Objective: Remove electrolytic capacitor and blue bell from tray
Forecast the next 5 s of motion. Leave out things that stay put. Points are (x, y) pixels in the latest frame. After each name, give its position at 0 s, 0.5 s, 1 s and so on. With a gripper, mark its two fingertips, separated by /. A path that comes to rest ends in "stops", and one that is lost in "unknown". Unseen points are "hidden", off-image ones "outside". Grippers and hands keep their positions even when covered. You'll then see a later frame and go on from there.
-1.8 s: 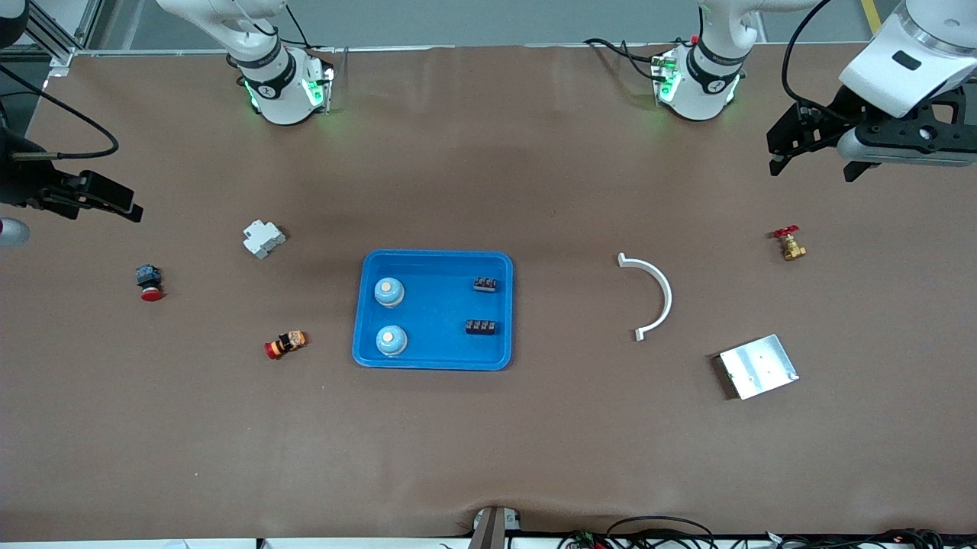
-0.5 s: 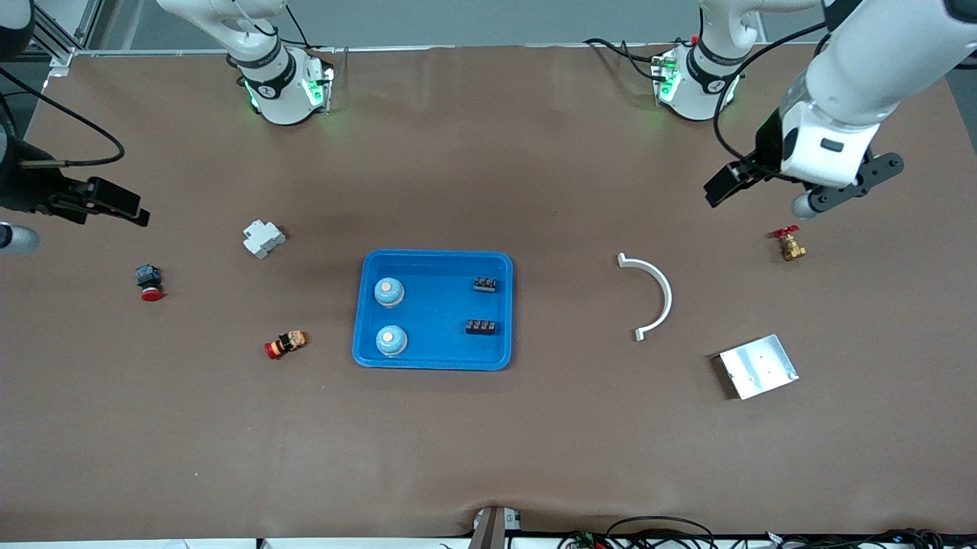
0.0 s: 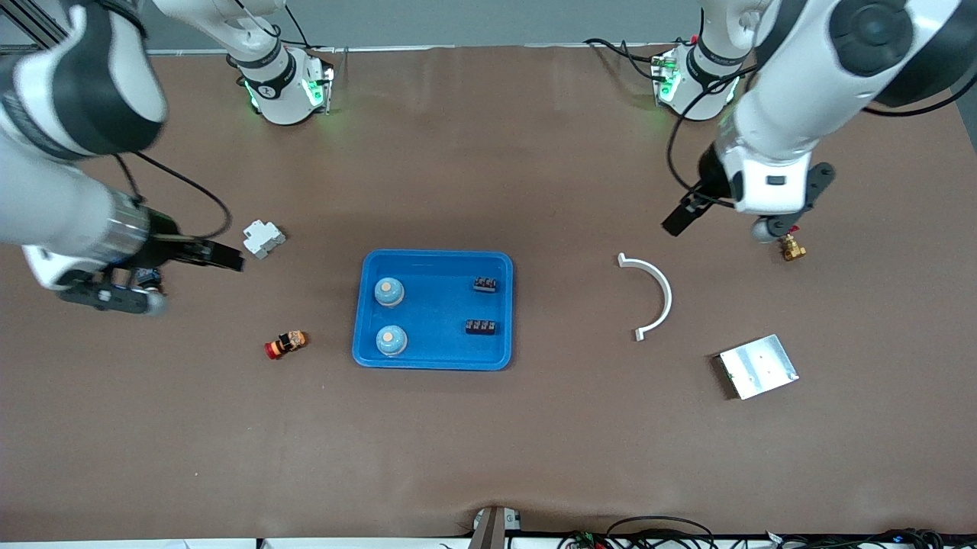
robot's left gripper: (666, 230)/(701, 193) (609, 253)/(632, 211) (585, 275)/(592, 229) (546, 295)/(544, 251) (529, 301)/(523, 259) (503, 305)/(499, 265) (491, 307)/(490, 269) (485, 307)/(486, 270) (484, 306)/(487, 270) (479, 299)/(483, 274) (479, 301)/(482, 288)
robot's right gripper: (192, 257)/(242, 265) (310, 263)/(355, 276) (365, 271)/(403, 287) (379, 275)/(415, 291) (378, 280)/(413, 297) (378, 280)/(413, 297) (377, 281)/(411, 298) stops

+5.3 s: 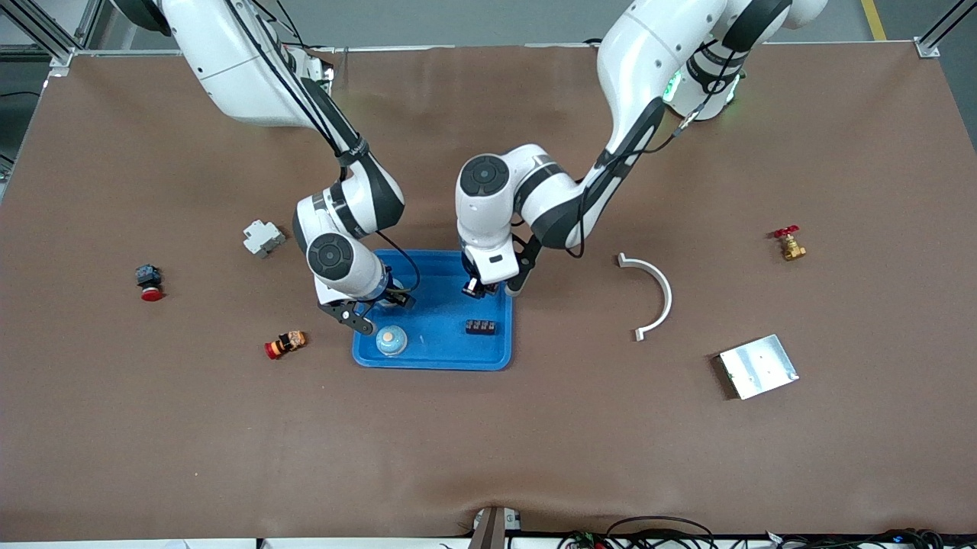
blue bell: (389, 291) (347, 294) (305, 297) (264, 300) (232, 293) (200, 286) hidden hidden hidden (194, 282) (194, 282)
black electrolytic capacitor: (476, 287) hidden hidden hidden hidden hidden hidden hidden hidden hidden (637, 294)
robot's left gripper: (480, 294)/(486, 281) (504, 274)/(517, 265) (556, 271)/(571, 267) (596, 276)/(611, 276) (619, 284)/(634, 284) (631, 292)/(645, 293) (628, 295)/(642, 296) (621, 295)/(647, 297) (599, 298)/(638, 293) (561, 307)/(594, 284) (541, 340)/(556, 303)
robot's right gripper: (374, 284)/(405, 301) (379, 289)/(401, 302) (354, 294)/(379, 306) (246, 303)/(273, 304) (180, 301)/(206, 295) (176, 289)/(201, 282) (169, 292)/(198, 283) (166, 305)/(208, 294) (273, 302)/(315, 308) (347, 313)/(385, 328) (376, 317)/(413, 331)

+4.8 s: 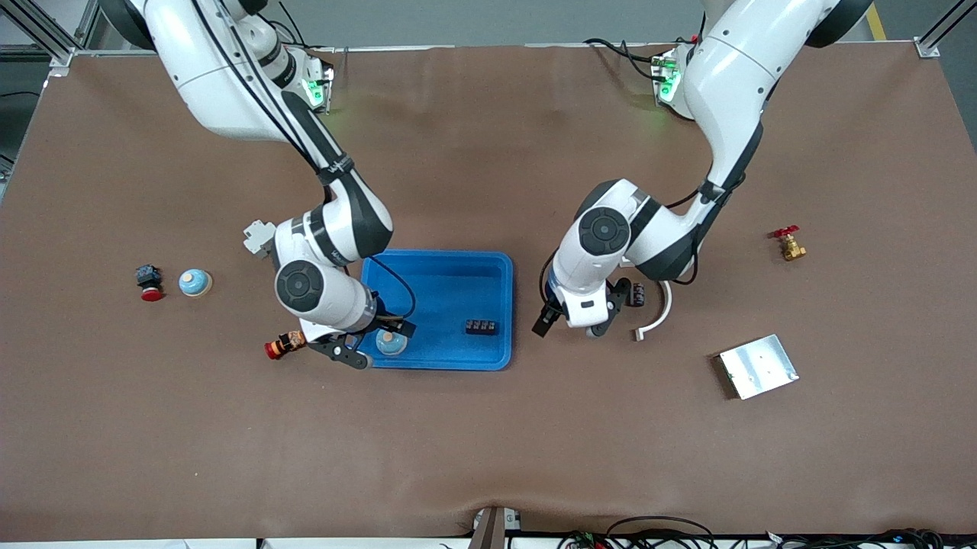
blue bell: (391, 340) (391, 340) (391, 340) (391, 340) (392, 342) (362, 346) (261, 353) (224, 347) (236, 342) stops
robot's left gripper: (541, 328)/(561, 295) (535, 350)/(542, 310) (519, 352)/(520, 312) (503, 345)/(505, 306) (493, 345)/(493, 308) (484, 347)/(485, 311) (481, 347)/(483, 312) (476, 340)/(479, 317) (477, 336)/(478, 324) (480, 332)/(483, 320) (471, 307)/(477, 295)
robot's right gripper: (371, 315)/(407, 330) (370, 322)/(408, 335) (374, 328)/(412, 339) (376, 331)/(413, 342) (383, 339)/(407, 346) (355, 339)/(381, 344) (243, 354)/(270, 353) (205, 349)/(231, 345) (219, 344)/(244, 340) (193, 348)/(233, 341) (147, 335)/(192, 329)

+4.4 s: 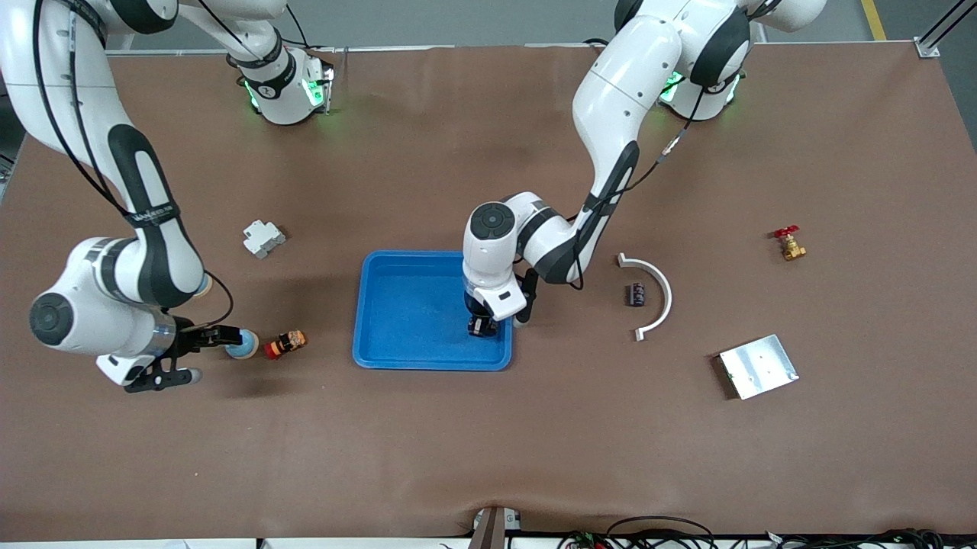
robot's left gripper: (479, 334)/(482, 322) (471, 309)/(477, 298) (481, 292)/(492, 283) (531, 271)/(545, 265) (585, 250)/(600, 247) (626, 247)/(641, 246) (644, 255)/(659, 255) (679, 265)/(694, 267) (706, 275)/(721, 278) (721, 280)/(736, 284) (716, 288)/(730, 291)
robot's right gripper: (199, 348)/(238, 341) (155, 341)/(200, 334) (88, 268)/(143, 269) (36, 242)/(99, 246) (44, 236)/(107, 242) (44, 234)/(105, 243) (24, 233)/(87, 243) (24, 236)/(90, 238) stops

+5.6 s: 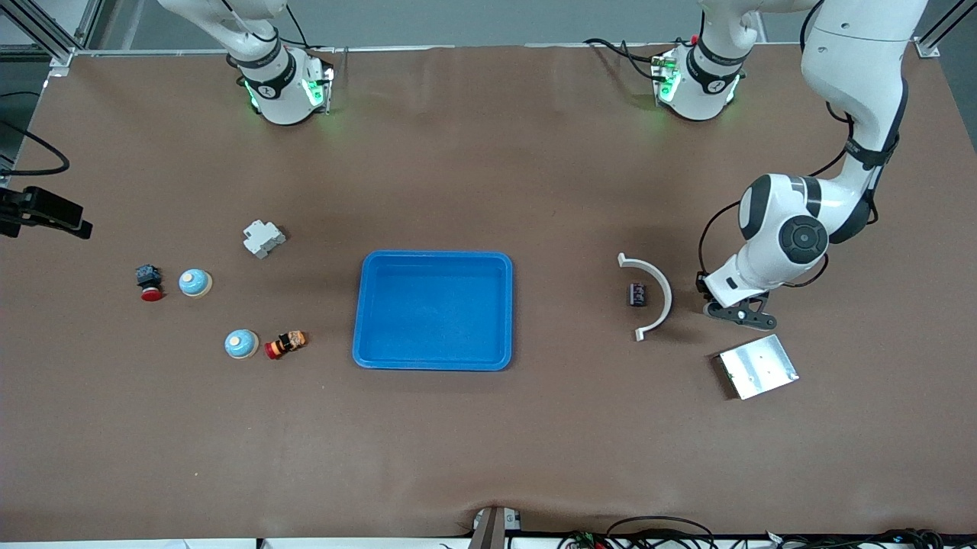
robot's left gripper: (707, 296)/(721, 299) (694, 297)/(707, 299) (687, 299)/(700, 300) (683, 300)/(698, 302) (676, 302)/(715, 304) (686, 307)/(727, 309) (685, 310)/(728, 311) (700, 309)/(747, 309) (733, 313)/(786, 311) (751, 293)/(807, 293) (793, 256)/(853, 255)

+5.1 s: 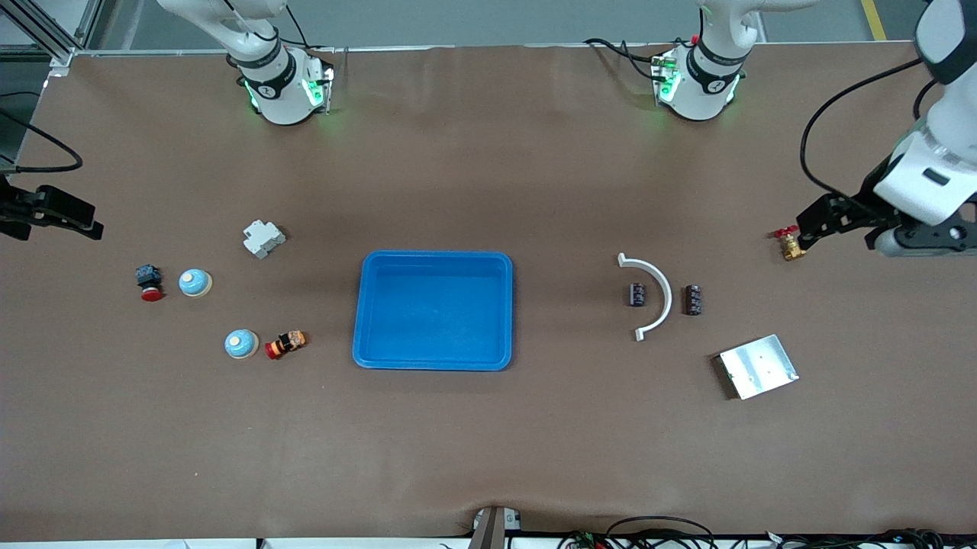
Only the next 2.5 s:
robot's left gripper: (803, 246)/(865, 244) (838, 214)/(905, 215) (834, 199)/(902, 200) (823, 194)/(891, 198) (826, 189)/(895, 193) (830, 187)/(900, 192)

